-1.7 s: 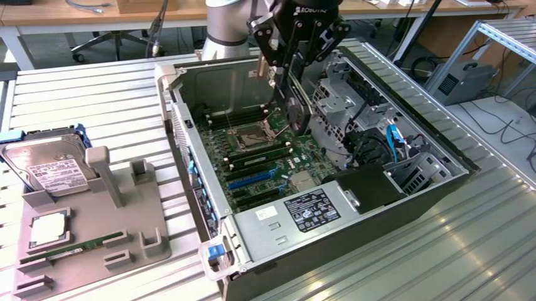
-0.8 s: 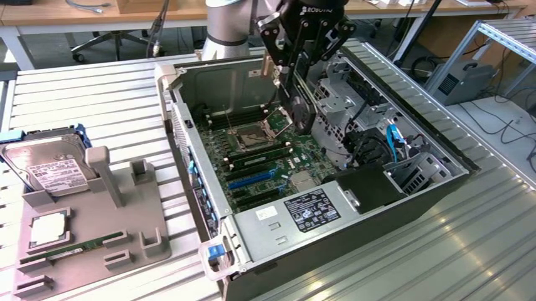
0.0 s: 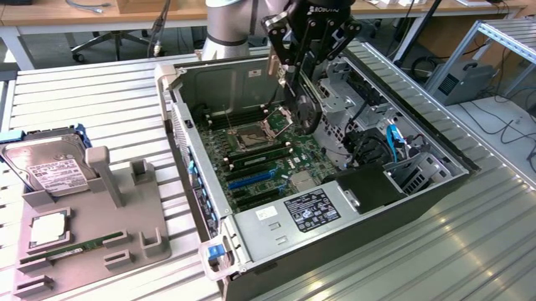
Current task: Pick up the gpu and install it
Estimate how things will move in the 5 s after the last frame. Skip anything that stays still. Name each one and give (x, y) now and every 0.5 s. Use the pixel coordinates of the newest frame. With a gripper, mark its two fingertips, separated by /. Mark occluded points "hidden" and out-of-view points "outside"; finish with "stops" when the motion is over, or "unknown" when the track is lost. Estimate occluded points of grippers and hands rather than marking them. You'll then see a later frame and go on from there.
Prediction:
graphics card with black fan: (300, 95) (303, 95) (305, 94) (308, 94) (311, 93) (314, 92) (318, 92) (321, 91) (325, 90) (328, 89) (331, 88)
gripper: (302, 82)/(292, 83) (306, 81)/(295, 83) (308, 81)/(298, 82) (311, 80)/(301, 82) (314, 80)/(304, 81) (317, 79)/(307, 81) (320, 79)/(310, 80) (323, 78)/(314, 80) (326, 78)/(317, 79) (330, 77)/(321, 79) (333, 77)/(324, 78)

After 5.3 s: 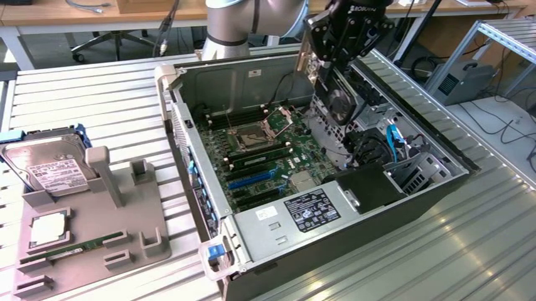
graphics card with black fan: (332, 88) (335, 88) (338, 87) (340, 87) (343, 86) (345, 86) (347, 85) (350, 84) (352, 84) (354, 83) (356, 83)
gripper: (334, 77)/(325, 78) (337, 76)/(328, 78) (339, 76)/(330, 77) (342, 76)/(333, 77) (344, 75)/(335, 76) (346, 75)/(338, 76) (349, 75)/(340, 76) (351, 74)/(342, 75) (353, 74)/(345, 75) (356, 74)/(348, 75) (359, 73)/(350, 74)

